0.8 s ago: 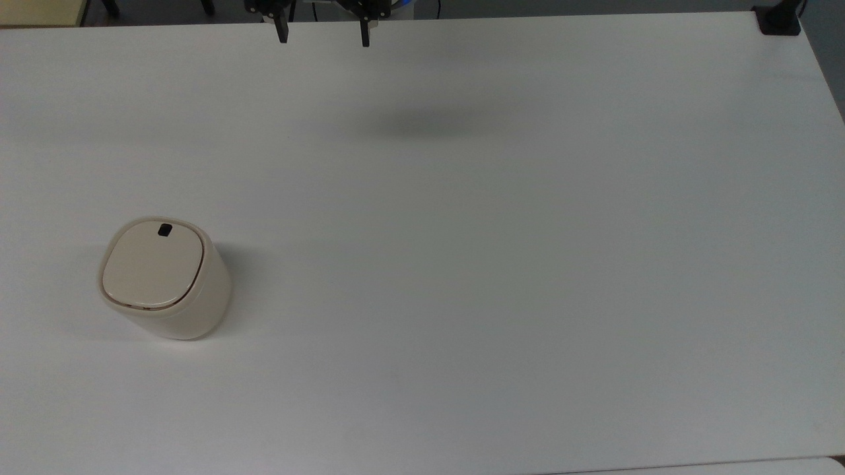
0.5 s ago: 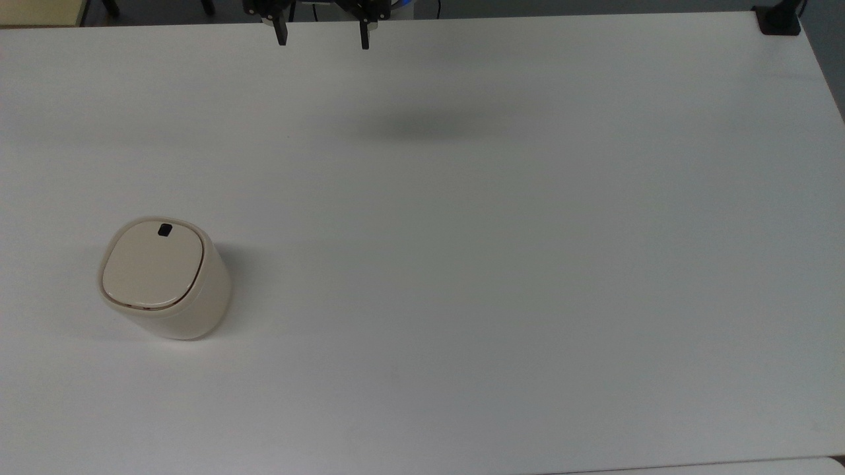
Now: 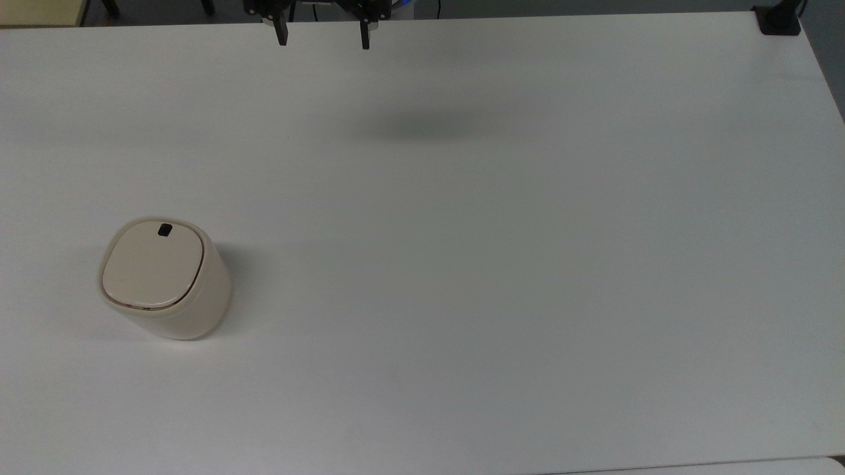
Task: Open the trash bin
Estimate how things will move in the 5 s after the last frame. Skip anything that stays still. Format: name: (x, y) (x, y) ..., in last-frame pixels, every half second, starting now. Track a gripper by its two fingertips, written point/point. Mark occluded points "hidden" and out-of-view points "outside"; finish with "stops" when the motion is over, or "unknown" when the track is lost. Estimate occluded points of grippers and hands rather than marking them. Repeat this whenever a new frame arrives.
gripper: (288, 43)/(363, 47) (289, 43)/(363, 48) (287, 45)/(363, 50) (250, 73)/(308, 80) (188, 182)/(204, 186) (175, 237)/(176, 238) (167, 239)/(168, 240) (167, 239)/(168, 239) (148, 217)/(149, 217) (207, 138)/(207, 138) (309, 72)/(317, 74)

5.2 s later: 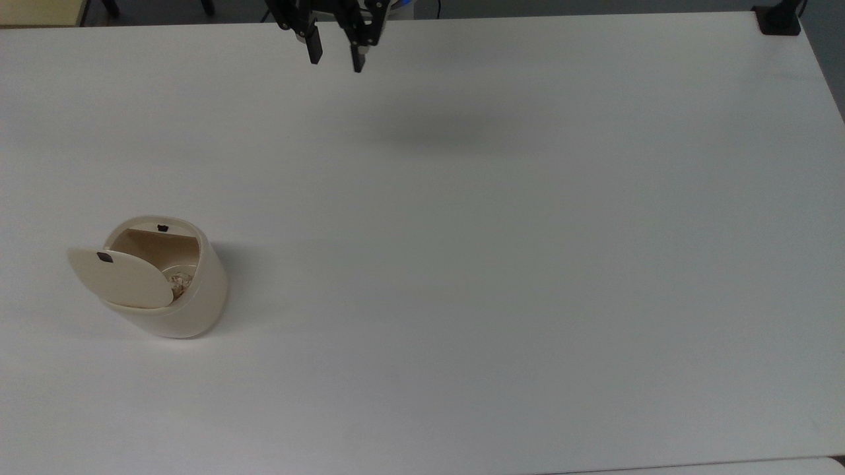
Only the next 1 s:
gripper: (319, 63)/(355, 70) (312, 58)/(387, 59) (309, 59)/(385, 59)

